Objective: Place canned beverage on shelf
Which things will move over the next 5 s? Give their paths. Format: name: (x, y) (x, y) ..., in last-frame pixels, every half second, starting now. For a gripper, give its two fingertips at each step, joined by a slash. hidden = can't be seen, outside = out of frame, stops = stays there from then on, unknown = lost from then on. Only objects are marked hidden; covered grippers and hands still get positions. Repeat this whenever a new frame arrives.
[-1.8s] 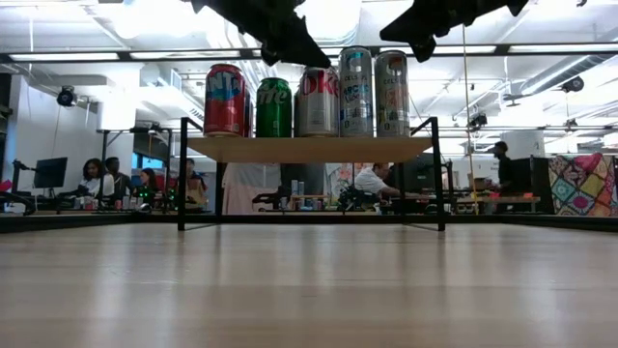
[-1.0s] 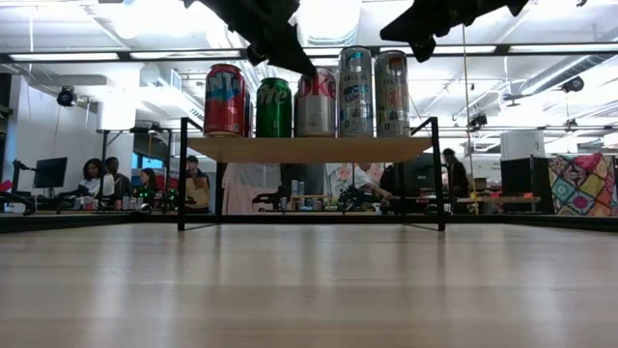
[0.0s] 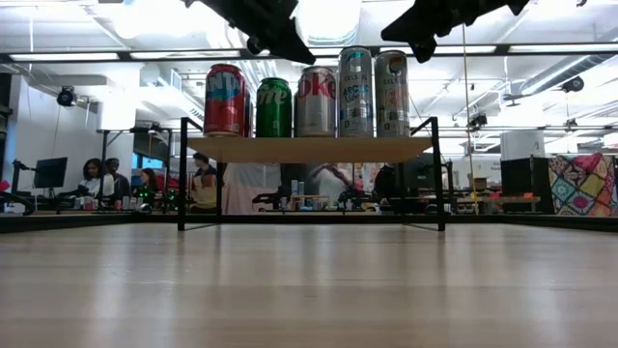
robot's left gripper: (313, 58)/(313, 58) (305, 67)/(305, 67) (308, 48)/(308, 48) (326, 40)/(326, 40) (327, 64)/(327, 64) (315, 71)/(315, 71) (298, 39)/(298, 39) (276, 71)/(276, 71) (279, 93)/(279, 93) (275, 100)/(275, 100) (276, 99)/(276, 99)

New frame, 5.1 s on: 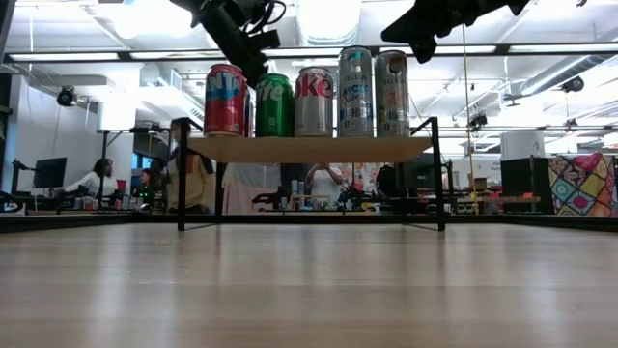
robot's left gripper: (275, 99)/(275, 99) (278, 92)/(278, 92) (275, 82)/(275, 82) (277, 81)/(277, 81) (275, 82)/(275, 82) (271, 81)/(271, 81) (270, 69)/(270, 69) (261, 72)/(261, 72) (264, 68)/(264, 68) (273, 46)/(273, 46) (276, 56)/(276, 56)

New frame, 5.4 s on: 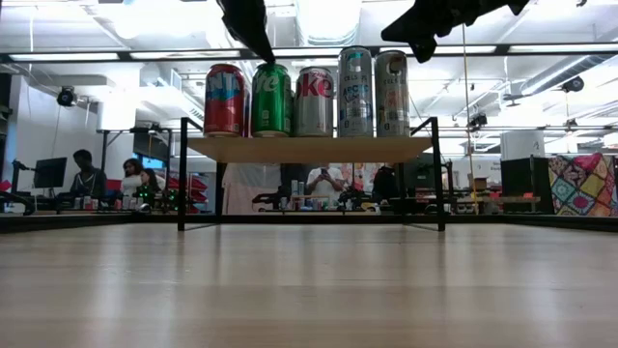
robot's left gripper: (273, 61)/(273, 61) (277, 57)/(277, 57) (278, 65)/(278, 65) (269, 61)/(269, 61) (275, 63)/(275, 63) (262, 60)/(262, 60) (260, 65)/(260, 65) (262, 64)/(262, 64) (268, 49)/(268, 49) (281, 70)/(281, 70) (276, 59)/(276, 59)

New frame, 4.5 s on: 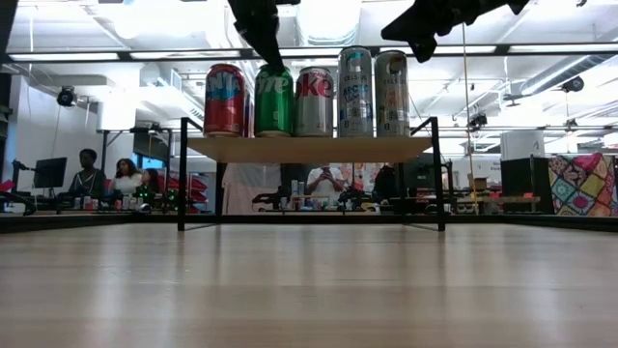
robot's left gripper: (281, 70)/(281, 70) (276, 59)/(276, 59) (263, 65)/(263, 65) (263, 70)/(263, 70) (266, 65)/(266, 65) (276, 32)/(276, 32) (274, 56)/(274, 56) (276, 83)/(276, 83) (272, 86)/(272, 86) (273, 71)/(273, 71) (278, 87)/(278, 87)
robot's right gripper: (381, 33)/(381, 33) (381, 33)/(381, 33) (376, 45)/(376, 45) (375, 49)/(375, 49) (382, 44)/(382, 44) (380, 19)/(380, 19) outside (373, 11)/(373, 11) stops

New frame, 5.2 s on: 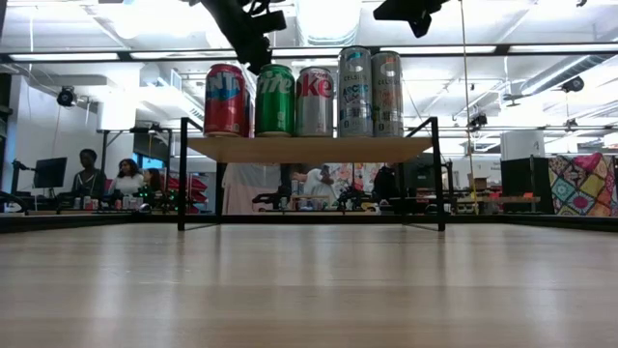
robot's left gripper: (280, 88)/(280, 88) (279, 75)/(279, 75) (278, 85)/(278, 85) (276, 83)/(276, 83) (277, 80)/(277, 80) (275, 84)/(275, 84) (277, 72)/(277, 72) (278, 84)/(278, 84) (277, 82)/(277, 82) (276, 75)/(276, 75) (284, 50)/(284, 50)
robot's right gripper: (373, 15)/(373, 15) (373, 15)/(373, 15) (373, 16)/(373, 16) (373, 16)/(373, 16) (373, 17)/(373, 17) (373, 17)/(373, 17) (373, 17)/(373, 17) (375, 27)/(375, 27) (386, 49)/(386, 49) (381, 39)/(381, 39) (385, 54)/(385, 54)

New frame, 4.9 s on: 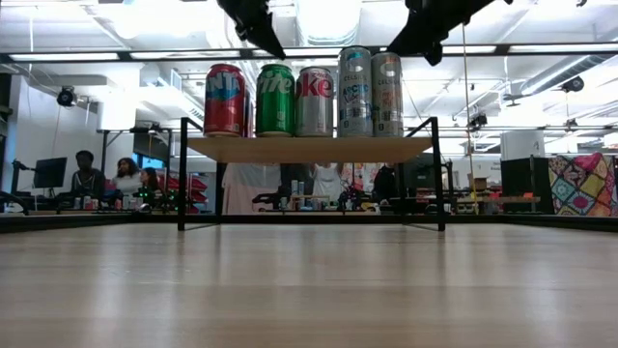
robot's left gripper: (283, 57)/(283, 57) (285, 36)/(285, 36) (285, 35)/(285, 35) (283, 37)/(283, 37) (285, 35)/(285, 35) stops
robot's right gripper: (385, 53)/(385, 53) (390, 54)/(390, 54) (392, 55)/(392, 55) (389, 38)/(389, 38) (378, 60)/(378, 61) (385, 66)/(385, 66) (384, 57)/(384, 57) (384, 44)/(384, 44) (391, 51)/(391, 51) (389, 47)/(389, 47) (385, 66)/(385, 66)

